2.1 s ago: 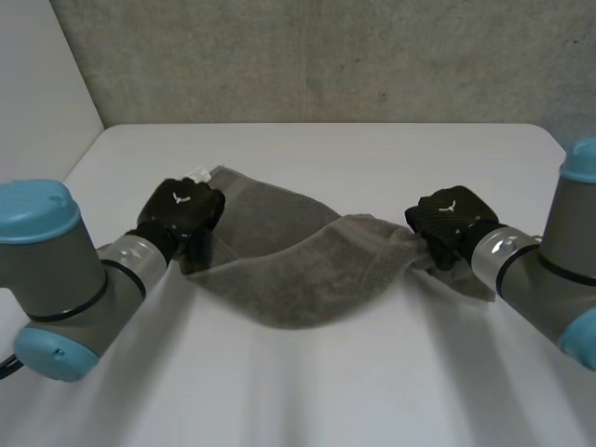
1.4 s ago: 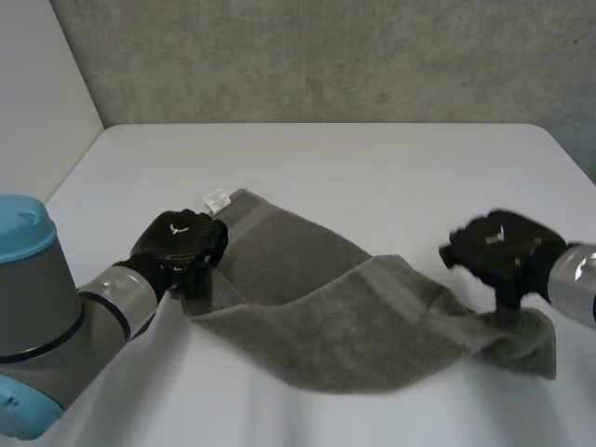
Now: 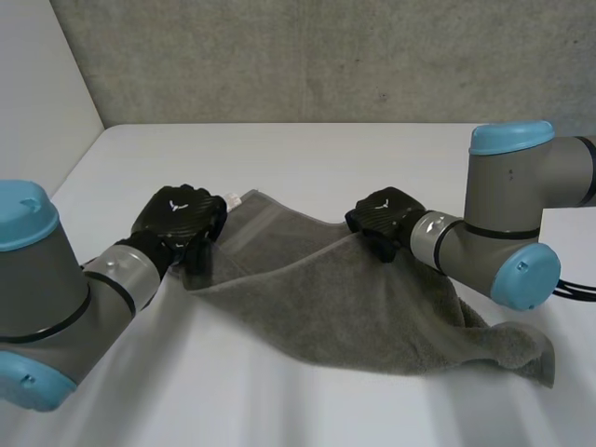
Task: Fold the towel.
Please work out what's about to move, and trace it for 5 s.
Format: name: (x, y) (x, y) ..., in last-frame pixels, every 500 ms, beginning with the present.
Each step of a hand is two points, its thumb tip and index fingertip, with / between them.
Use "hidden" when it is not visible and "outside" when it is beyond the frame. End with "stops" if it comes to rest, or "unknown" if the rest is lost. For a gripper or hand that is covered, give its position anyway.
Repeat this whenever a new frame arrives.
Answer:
gray towel: (358, 293) (284, 58) (285, 149) (287, 240) (287, 240) (287, 240) (289, 231) (312, 219) (335, 211) (326, 213) (319, 217)
left robot hand: (195, 270)/(214, 237) outside outside (218, 265)/(252, 194) (207, 314)/(244, 225) (223, 266)/(240, 205) (178, 261)/(195, 205) (147, 234)/(176, 186) (137, 197)/(169, 146) (145, 225)/(178, 177) (155, 244)/(187, 198)
right robot hand: (386, 257)/(354, 229) (436, 25)/(429, 2) (448, 152)/(427, 121) (460, 278)/(426, 239) (459, 286)/(425, 246) (458, 291)/(425, 251) (470, 274)/(435, 235) (500, 231)/(461, 190) (520, 209)/(473, 166) (498, 232)/(451, 190) (478, 248)/(433, 206)

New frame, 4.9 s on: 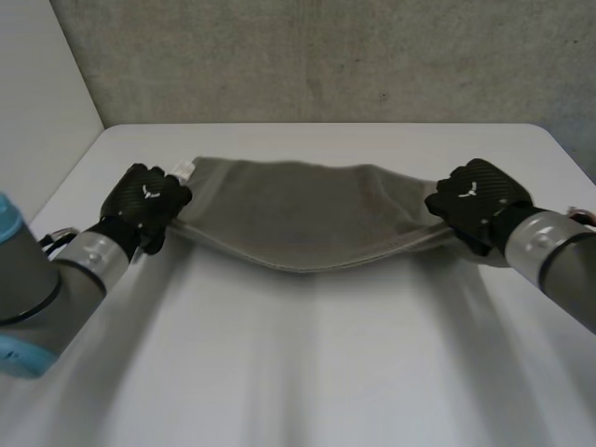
gray towel: (319, 215) (321, 224) (324, 232) (326, 239) (326, 239) (326, 238) (332, 242) (342, 251) (343, 250) (343, 250) (330, 250)
left robot hand: (152, 248)/(184, 202) (169, 231)/(197, 182) (187, 214)/(210, 163) (196, 203)/(215, 146) (168, 220)/(190, 143) (160, 231)/(183, 147) (168, 216)/(186, 125) (177, 187)/(188, 85) (215, 187)/(229, 80) (267, 231)/(288, 136) (246, 226)/(261, 128)
right robot hand: (481, 250)/(434, 209) (467, 237)/(428, 196) (453, 223)/(421, 183) (448, 220)/(422, 178) (482, 260)/(452, 207) (504, 271)/(478, 231) (455, 246)/(427, 210) (364, 209)/(327, 161) (348, 228)/(303, 165) (417, 282)/(388, 236) (371, 297)/(346, 261)

